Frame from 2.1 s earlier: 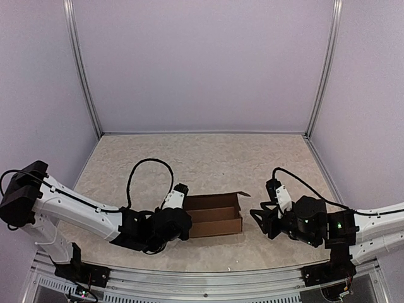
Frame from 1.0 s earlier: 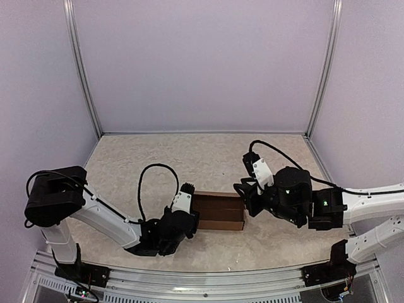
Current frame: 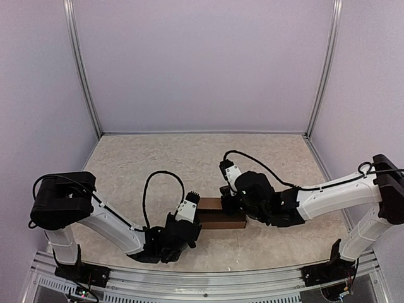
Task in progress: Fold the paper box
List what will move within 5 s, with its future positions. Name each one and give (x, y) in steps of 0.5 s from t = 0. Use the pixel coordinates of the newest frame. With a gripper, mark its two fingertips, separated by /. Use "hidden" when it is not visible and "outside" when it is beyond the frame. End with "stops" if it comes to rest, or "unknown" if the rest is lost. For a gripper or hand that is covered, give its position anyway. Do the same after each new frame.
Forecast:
brown cardboard box: (220, 213) (218, 211) (217, 212) (218, 214) (219, 215) (221, 216) (221, 216) (215, 216) (207, 215) (200, 215) (200, 215)
robot's left gripper: (191, 207)/(196, 209) (188, 212)/(205, 220) (178, 200)/(202, 212) (174, 180)/(194, 187) (189, 200)/(204, 204) (194, 207)/(204, 209) (195, 207)/(204, 208) (190, 207)/(199, 207) (176, 210)/(185, 209) (170, 211)/(180, 211) (156, 206)/(171, 205)
robot's right gripper: (221, 189)/(221, 189) (221, 195)/(222, 195) (223, 201)/(223, 201) (226, 206)/(226, 206) (224, 208)/(224, 208) (228, 202)/(240, 196) (244, 210)/(256, 208) (236, 214)/(243, 214) (221, 210)/(228, 209) (220, 206)/(230, 201) (224, 202)/(232, 198)

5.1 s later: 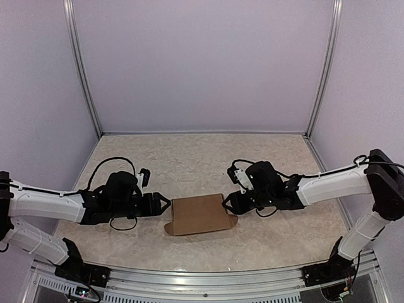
brown cardboard box: (200, 215) (200, 215) (200, 215) (203, 215) (207, 218) (210, 219) (210, 218) (210, 217) (210, 214) (205, 207) (198, 198)
robot's left gripper: (156, 204)/(169, 202) (161, 210)/(174, 206) (166, 215)/(180, 210) (169, 217)/(183, 210) (176, 218)/(186, 208) (176, 223)/(185, 210) (181, 224)/(188, 210) (185, 220)/(190, 207) (188, 219)/(190, 208) (188, 218)/(191, 209) (178, 203)/(178, 193)
robot's right gripper: (223, 204)/(231, 201) (222, 204)/(228, 203) (223, 203)/(228, 202) (225, 203)/(227, 203) (228, 202)/(229, 202) (229, 202)/(229, 202) (230, 203)/(230, 203) (231, 204)/(231, 203) (232, 204)/(232, 204) (232, 205)/(237, 205) (232, 195)/(246, 186)

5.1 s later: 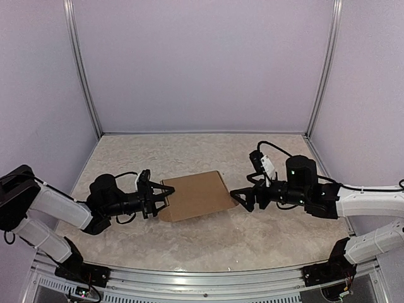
brown cardboard box: (196, 196) (173, 186) (167, 204) (163, 215) (164, 221) (165, 221) (175, 216) (193, 211) (196, 220) (193, 231) (194, 233)
robot's left gripper: (173, 199)/(173, 190) (148, 188)/(145, 179) (143, 201)/(138, 192) (141, 207)/(134, 199) (143, 214)/(136, 205) (144, 214)/(137, 206) (137, 208)/(130, 196) (123, 202)/(127, 195) (121, 193)/(129, 192) (141, 204)/(155, 210) (149, 215)/(158, 220)
robot's right gripper: (231, 194)/(247, 178) (236, 202)/(242, 166) (220, 214)/(222, 180) (209, 223)/(206, 202) (201, 224)/(197, 212) (200, 222)/(198, 214) (207, 222)/(206, 211) (223, 222)/(224, 205) (223, 233)/(223, 217) (221, 241)/(219, 228) (223, 244)/(221, 231)

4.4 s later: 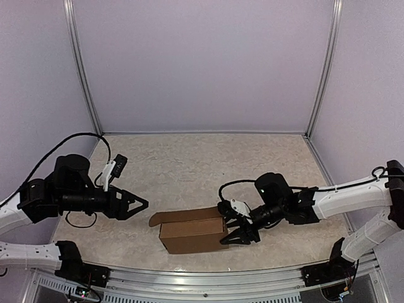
brown cardboard box: (193, 230) (193, 233) (193, 232) (193, 230) (194, 227) (194, 224) (195, 224) (197, 226) (201, 227) (205, 227) (208, 226)
robot's left gripper: (135, 199)/(148, 204) (148, 214)/(159, 220) (152, 218)/(157, 221) (158, 219)/(158, 220) (163, 216)/(163, 216) (165, 210)/(165, 211) (166, 211)/(166, 211) (169, 213)/(169, 213) (174, 216)/(174, 216) (177, 216)/(177, 216) (180, 215)/(180, 215)
robot's right gripper: (221, 241)/(220, 228) (223, 244)/(221, 231) (222, 243)/(221, 229) (221, 241)/(220, 228) (218, 243)/(220, 229) (216, 241)/(220, 227) (215, 241)/(219, 228) (216, 241)/(221, 228) (214, 237)/(223, 220) (220, 227)/(233, 203) (237, 217)/(249, 201)

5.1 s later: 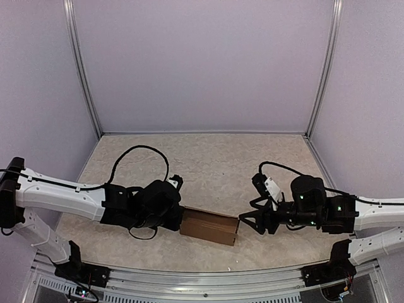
robot's right gripper: (240, 217)/(251, 204) (244, 224)/(252, 216) (243, 219)/(244, 218) (239, 215)/(239, 215) (237, 212)/(237, 212) (240, 211)/(241, 211) (239, 211)/(239, 211) (238, 210)/(238, 210) (237, 209)/(238, 209) (240, 212)/(240, 212) (242, 213)/(242, 213)

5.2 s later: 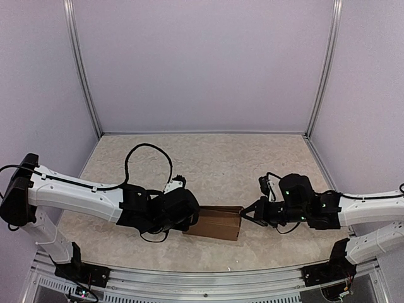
robot's left gripper: (182, 214)/(182, 214) (182, 214)/(182, 214) (181, 214)/(181, 214) (182, 214)/(182, 214) (182, 214)/(182, 214) (183, 213)/(183, 213) (173, 213)/(186, 215) (163, 223)/(184, 228) (172, 213)/(180, 215) (187, 206)/(187, 206) (193, 224)/(193, 224)
robot's right gripper: (241, 213)/(241, 213) (240, 218)/(240, 218) (235, 220)/(240, 221) (247, 213)/(255, 213) (241, 197)/(241, 197) (234, 213)/(234, 213) (233, 212)/(233, 212) (232, 213)/(232, 213) stops

